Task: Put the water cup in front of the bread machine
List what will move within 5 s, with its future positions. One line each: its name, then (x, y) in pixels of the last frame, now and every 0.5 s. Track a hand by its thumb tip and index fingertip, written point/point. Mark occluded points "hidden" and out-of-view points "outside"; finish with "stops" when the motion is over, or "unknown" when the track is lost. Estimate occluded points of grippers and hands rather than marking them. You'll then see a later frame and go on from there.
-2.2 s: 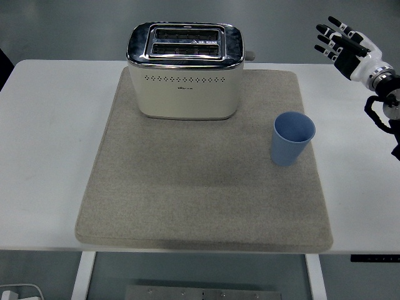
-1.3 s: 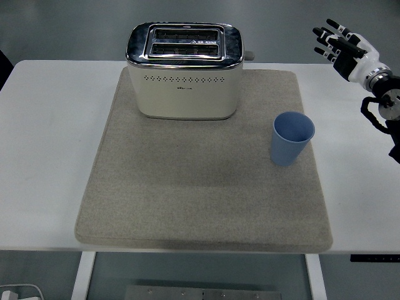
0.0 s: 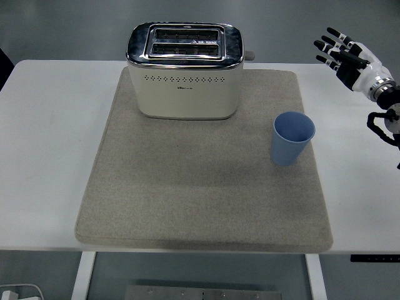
black and white robot hand: (330, 54)/(328, 29) (354, 71)/(342, 43) (350, 89)/(344, 61) (341, 108)/(342, 80) (342, 117)/(344, 85) (335, 131)/(338, 99) (327, 137)/(333, 102) (311, 147)/(319, 111) (297, 151)/(307, 114) (285, 150)/(298, 115) (276, 148)/(291, 117)

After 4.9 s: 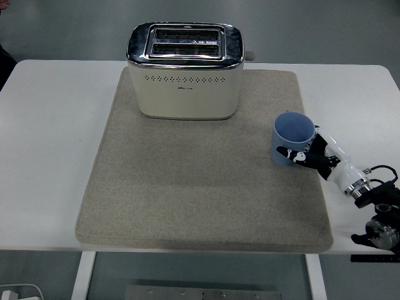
blue plastic cup: (292, 137) (288, 137) (266, 130) (237, 124) (209, 122) (191, 123) (189, 123) (194, 124) (196, 126) stops
black and white robot hand: (277, 149)/(292, 117) (272, 147)/(288, 116) (251, 139)/(267, 108) (221, 134)/(238, 102) (193, 134)/(209, 100) (176, 134)/(190, 99) (174, 134)/(188, 100) (178, 134)/(192, 100) (180, 136)/(192, 99) stops

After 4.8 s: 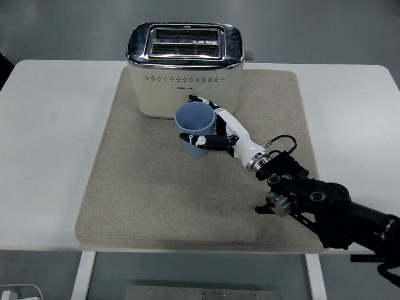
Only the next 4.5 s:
blue plastic cup: (195, 127) (195, 128) (199, 127) (204, 125) (209, 126) stops
black and white robot hand: (179, 136)/(189, 97) (179, 139)/(188, 100) (187, 140)/(197, 103) (203, 139)/(212, 102) (219, 137)/(228, 101) (244, 134)/(252, 98) (269, 125)/(279, 90) (273, 105)/(284, 78) (273, 88)/(285, 65) (266, 77)/(278, 54)

